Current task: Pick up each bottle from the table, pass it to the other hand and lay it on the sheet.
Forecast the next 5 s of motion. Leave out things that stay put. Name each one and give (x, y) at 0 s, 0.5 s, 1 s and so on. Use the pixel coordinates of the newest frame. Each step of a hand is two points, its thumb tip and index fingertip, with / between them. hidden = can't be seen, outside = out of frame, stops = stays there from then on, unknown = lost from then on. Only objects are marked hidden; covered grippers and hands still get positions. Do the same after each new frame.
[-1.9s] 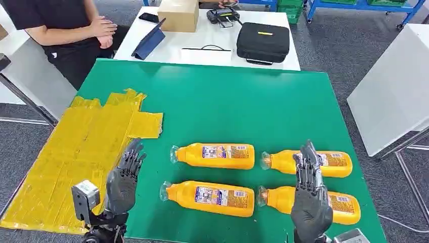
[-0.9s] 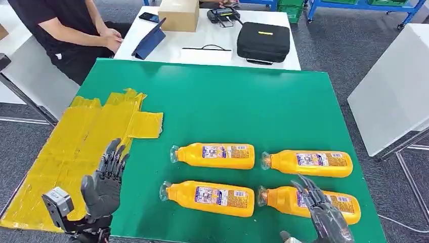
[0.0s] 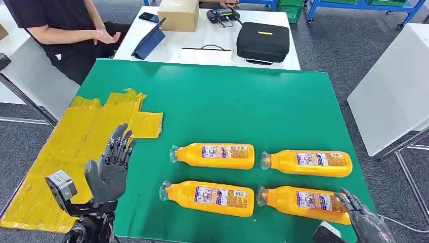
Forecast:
orange juice bottle: (311, 204) (311, 204) (311, 204) (313, 206) (318, 211) (318, 206) (298, 181) (279, 157) (225, 133) (193, 128) (167, 127)
left robot hand: (90, 161)/(125, 124) (92, 155)/(127, 119) (94, 150)/(128, 116) (99, 144)/(131, 112) (106, 135)/(136, 106) (104, 137)/(134, 107) (110, 143)/(129, 109) (117, 149)/(124, 111) (147, 144)/(138, 105) (158, 141)/(144, 102) (159, 138)/(141, 102)
right robot hand: (320, 232)/(335, 193) (320, 222)/(337, 184) (313, 216)/(326, 183) (315, 220)/(328, 190) (324, 229)/(340, 200) (326, 225)/(337, 201) (302, 205)/(314, 174) (278, 185)/(291, 147) (234, 167)/(244, 129) (209, 162)/(217, 124) (188, 160)/(195, 121)
human hand on the left: (109, 34)/(119, 39) (107, 30)/(117, 36) (83, 71)/(85, 80) (89, 57)/(89, 68) (107, 4)/(116, 11) (105, 6)/(113, 16) (102, 5)/(112, 14) (99, 4)/(110, 11) (99, 2)/(112, 6) (97, 0)/(109, 4) (96, 0)/(107, 2)
human hand on the right: (101, 34)/(113, 40) (100, 19)/(107, 29) (134, 16)/(147, 11) (126, 13)/(139, 7) (100, 5)/(111, 3) (95, 8)/(107, 7) (93, 6)/(105, 6) (92, 4)/(102, 5) (90, 2)/(100, 3) (88, 1)/(98, 1) outside

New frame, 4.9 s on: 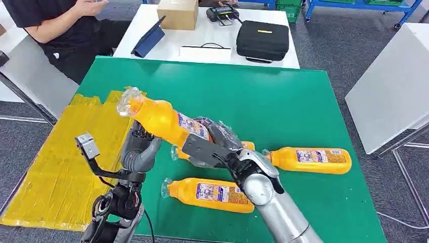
orange juice bottle: (169, 125) (161, 134) (157, 139) (157, 140) (158, 140) (156, 140) (146, 138) (125, 133) (103, 129) (89, 139) (111, 156)
left robot hand: (160, 138)/(141, 102) (157, 138)/(141, 102) (155, 138)/(141, 102) (154, 139)/(142, 111) (154, 140)/(142, 119) (152, 139)/(139, 118) (145, 137)/(131, 115) (133, 137)/(118, 111) (120, 138)/(106, 107) (121, 147)/(113, 120) (136, 168)/(139, 144)
right robot hand: (190, 159)/(197, 119) (183, 165)/(189, 128) (179, 169)/(184, 133) (179, 169)/(185, 132) (179, 168)/(185, 132) (179, 169)/(183, 129) (183, 166)/(187, 124) (194, 155)/(198, 118) (204, 143)/(209, 112) (202, 152)/(205, 119) (188, 169)/(192, 135)
human hand on the left: (96, 0)/(107, 2) (95, 0)/(106, 1) (94, 0)/(106, 1) (91, 1)/(104, 1) (93, 19)/(103, 22) (94, 53)/(97, 63) (89, 65)/(86, 77) stops
human hand on the right: outside outside outside outside (93, 5)/(104, 2) (120, 9)/(133, 5) (132, 14)/(144, 10) (126, 20)/(136, 19) (120, 26)/(129, 28) stops

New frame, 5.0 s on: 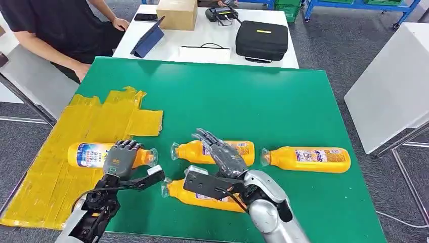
orange juice bottle: (111, 156) (107, 150) (106, 152) (105, 146) (108, 118) (117, 81) (125, 50) (127, 44) stops
orange juice bottle: (210, 195) (210, 192) (210, 192) (211, 192) (212, 192) (211, 192) (208, 186) (202, 149) (218, 112) (204, 111) (187, 123)
left robot hand: (136, 168)/(139, 144) (129, 157)/(131, 131) (122, 155)/(123, 130) (92, 139)/(77, 112) (62, 139)/(50, 106) (59, 135)/(47, 101) (61, 134)/(51, 101) (88, 145)/(82, 113) (133, 142)/(115, 110) (148, 147)/(127, 108) (155, 146)/(141, 107)
right robot hand: (188, 169)/(192, 135) (186, 196)/(193, 165) (193, 205)/(201, 175) (199, 209)/(208, 177) (204, 210)/(214, 177) (206, 209)/(216, 178) (208, 204)/(216, 173) (207, 178)/(216, 140) (211, 144)/(237, 107) (203, 145)/(224, 106) (195, 154)/(208, 116)
human hand on the left: (90, 66)/(85, 79) (93, 67)/(88, 79) (88, 78)/(84, 87) (88, 102)/(82, 112) (98, 87)/(95, 94) (107, 71)/(115, 79) (115, 58)/(131, 66) (113, 57)/(122, 67) (91, 66)/(86, 77) (92, 64)/(87, 75) (92, 64)/(88, 73)
human hand on the right: (119, 28)/(127, 30) (121, 30)/(129, 31) (121, 30)/(129, 31) (121, 30)/(129, 30) (122, 31)/(129, 32) (119, 29)/(127, 32) (116, 26)/(124, 30) (111, 19)/(121, 23) stops

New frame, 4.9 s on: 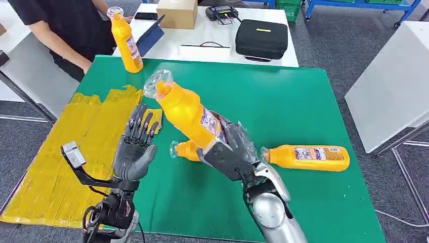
orange juice bottle: (190, 119) (172, 139) (164, 152) (165, 153) (166, 152) (167, 151) (168, 150) (166, 150) (164, 150) (126, 141) (89, 133)
left robot hand: (153, 146)/(141, 105) (159, 148)/(141, 111) (158, 147)/(143, 111) (158, 147)/(147, 114) (161, 147)/(157, 119) (163, 149)/(158, 120) (164, 151)/(160, 121) (163, 151)/(157, 123) (160, 151)/(154, 124) (136, 140)/(122, 115) (113, 130)/(91, 106)
right robot hand: (198, 151)/(212, 113) (184, 168)/(192, 131) (175, 179)/(182, 143) (173, 179)/(182, 141) (175, 178)/(185, 140) (175, 175)/(186, 138) (176, 173)/(187, 136) (176, 174)/(187, 133) (176, 175)/(187, 128) (196, 165)/(209, 123) (217, 156)/(231, 117)

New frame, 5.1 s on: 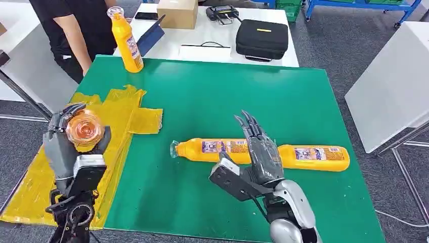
orange juice bottle: (82, 132) (78, 140) (90, 157) (99, 162) (103, 162) (103, 161) (100, 144) (101, 79) (105, 42) stops
left robot hand: (108, 128)/(84, 105) (108, 150)/(99, 121) (117, 167)/(115, 141) (127, 173)/(130, 144) (137, 168)/(130, 135) (113, 155)/(103, 117) (87, 144)/(82, 102) (81, 141)/(78, 95) (78, 141)/(76, 94) (78, 142)/(75, 95) (82, 137)/(79, 91)
right robot hand: (221, 154)/(235, 116) (221, 154)/(232, 117) (216, 153)/(227, 117) (214, 150)/(226, 118) (219, 149)/(234, 123) (223, 153)/(237, 128) (224, 157)/(237, 132) (222, 160)/(234, 134) (219, 162)/(229, 135) (217, 162)/(224, 137) (217, 164)/(224, 140)
human hand on the left: (92, 65)/(86, 75) (91, 65)/(86, 75) (91, 65)/(86, 75) (91, 65)/(86, 75) (90, 67)/(84, 78) (84, 99)/(77, 115) (85, 117)/(75, 137) (95, 78)/(97, 95) (99, 53)/(103, 64) (95, 59)/(91, 66) (97, 60)/(93, 68)

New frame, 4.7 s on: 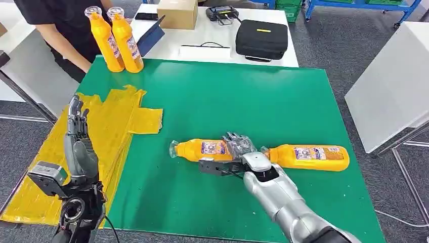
orange juice bottle: (213, 150) (214, 154) (211, 132) (206, 115) (192, 115) (178, 115) (168, 121) (152, 129) (147, 130) (149, 130) (153, 131)
left robot hand: (79, 142)/(76, 95) (83, 134)/(82, 88) (87, 132)/(86, 95) (96, 132)/(94, 100) (122, 135)/(112, 102) (148, 137)/(130, 103) (153, 135)/(131, 101) (146, 130)/(126, 93) (143, 127)/(125, 90) (147, 129)/(130, 92) (154, 132)/(137, 94)
right robot hand: (217, 162)/(223, 137) (218, 166)/(225, 142) (218, 149)/(227, 124) (216, 137)/(226, 109) (204, 138)/(214, 109) (193, 139)/(202, 108) (183, 146)/(191, 113) (171, 156)/(179, 117) (167, 159)/(175, 119) stops
human hand on the left: (92, 64)/(88, 72) (101, 56)/(96, 65) (119, 37)/(124, 44) (134, 23)/(146, 28) (133, 27)/(143, 32) (133, 31)/(141, 36) (132, 32)/(140, 37) stops
human hand on the right: outside (125, 21)/(133, 22) (128, 24)/(137, 27) (130, 27)/(139, 32) outside outside outside outside outside outside outside

